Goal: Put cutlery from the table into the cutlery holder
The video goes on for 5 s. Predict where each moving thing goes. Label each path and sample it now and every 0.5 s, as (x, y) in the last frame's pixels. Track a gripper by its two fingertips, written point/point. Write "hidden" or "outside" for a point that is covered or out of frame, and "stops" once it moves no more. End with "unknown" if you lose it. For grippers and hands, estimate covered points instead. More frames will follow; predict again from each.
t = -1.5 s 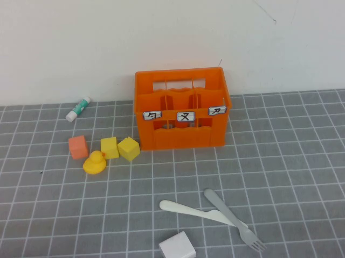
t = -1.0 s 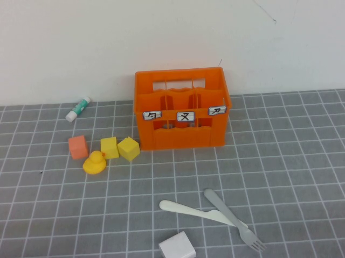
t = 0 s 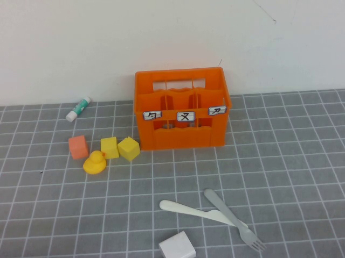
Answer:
robot's right gripper: outside outside outside outside outside outside outside (329, 176)/(329, 176) (260, 180)/(260, 180) (214, 195)/(221, 187) (211, 208)/(224, 195)

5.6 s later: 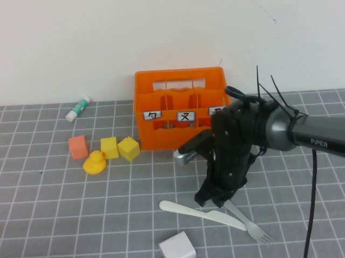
gray plastic fork: (242, 217) (225, 177) (193, 106) (177, 73) (174, 76) (175, 101) (175, 107) stops
white plastic knife: (204, 214) (204, 214) (204, 214) (204, 214) (204, 214) (204, 214) (204, 214) (204, 214) (204, 215) (208, 213) (214, 196)
robot's right gripper: (218, 203)/(225, 197) (208, 159)/(216, 152) (189, 64)/(200, 60) (163, 36)/(173, 32) (167, 53)/(177, 48) (165, 63)/(178, 53) (194, 157)/(196, 140) (189, 215)/(191, 194) (171, 214)/(177, 192) (176, 217)/(179, 205) (181, 196)/(185, 187)

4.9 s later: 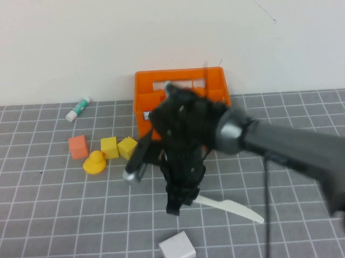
white plastic knife: (219, 205) (194, 163) (203, 64) (220, 57) (214, 79) (208, 100) (203, 118) stops
robot's right gripper: (186, 202)/(189, 193) (169, 145)/(176, 135) (201, 29)/(212, 23) (216, 42)/(226, 38) (208, 45)/(230, 38) outside (326, 65)/(326, 65) outside outside outside outside

